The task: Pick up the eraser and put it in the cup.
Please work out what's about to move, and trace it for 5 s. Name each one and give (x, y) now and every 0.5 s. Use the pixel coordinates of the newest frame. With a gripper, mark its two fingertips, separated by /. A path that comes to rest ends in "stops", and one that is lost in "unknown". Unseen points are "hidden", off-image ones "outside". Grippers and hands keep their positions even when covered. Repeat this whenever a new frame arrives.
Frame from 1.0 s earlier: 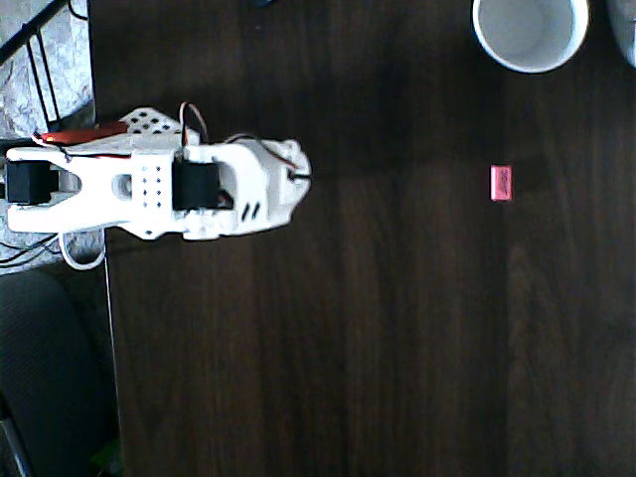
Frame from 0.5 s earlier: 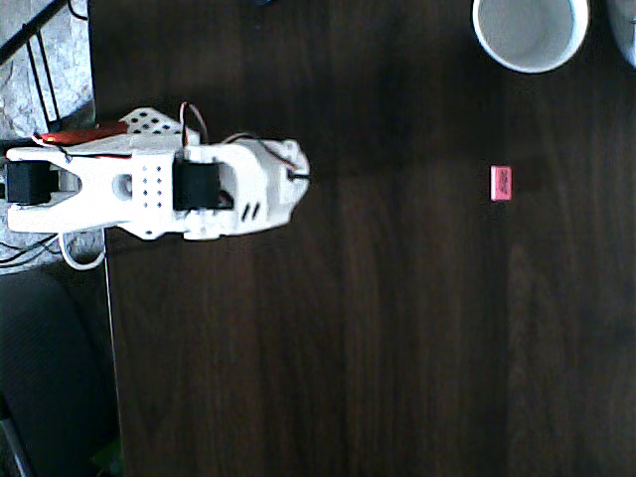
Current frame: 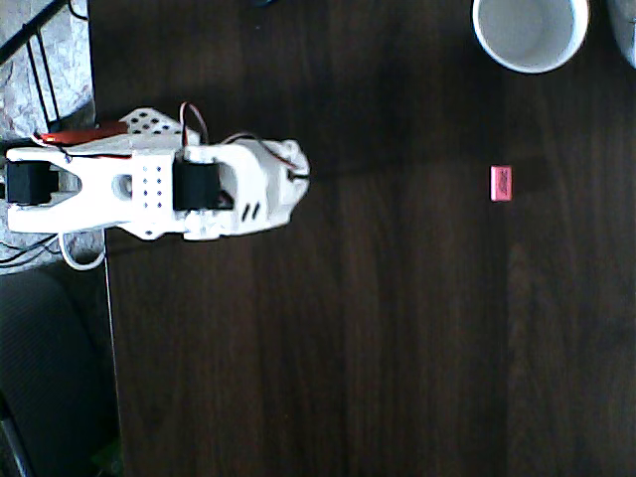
pink eraser: (501, 183) (501, 183) (501, 183) (501, 183) (501, 183) (501, 183) hidden (501, 183) (501, 183) (488, 179) (524, 192)
white robot gripper: (296, 180)/(296, 172) (296, 180)/(296, 172) (302, 180)/(302, 172) (320, 180)/(319, 172) (432, 160)/(427, 152) (474, 188)/(471, 177) (500, 193)/(497, 151) (493, 208)/(494, 159) (485, 202)/(486, 157) (482, 197)/(490, 176) (520, 209)/(527, 186)

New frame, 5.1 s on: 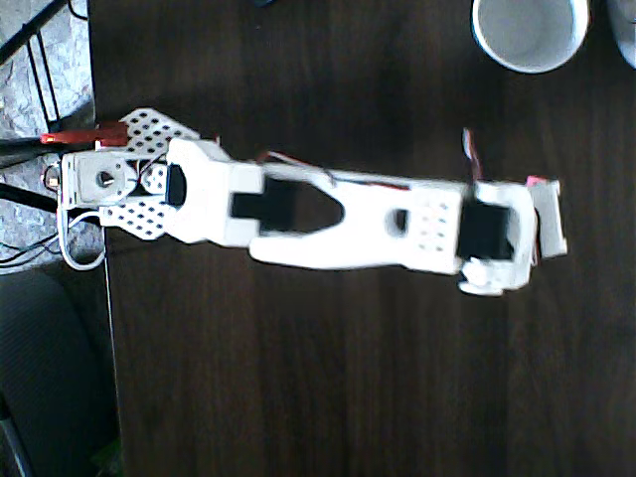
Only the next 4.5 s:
pink eraser: (532, 195) hidden hidden hidden hidden (523, 22) stops
white robot gripper: (528, 212)/(535, 188) (550, 60)/(540, 54) (554, 12)/(533, 0) (555, 13)/(526, 0) (505, 42)/(483, 39) (363, 137)/(359, 128) (329, 176)/(328, 167) (320, 169)/(319, 161) (304, 170)/(303, 162) (304, 170)/(303, 162)

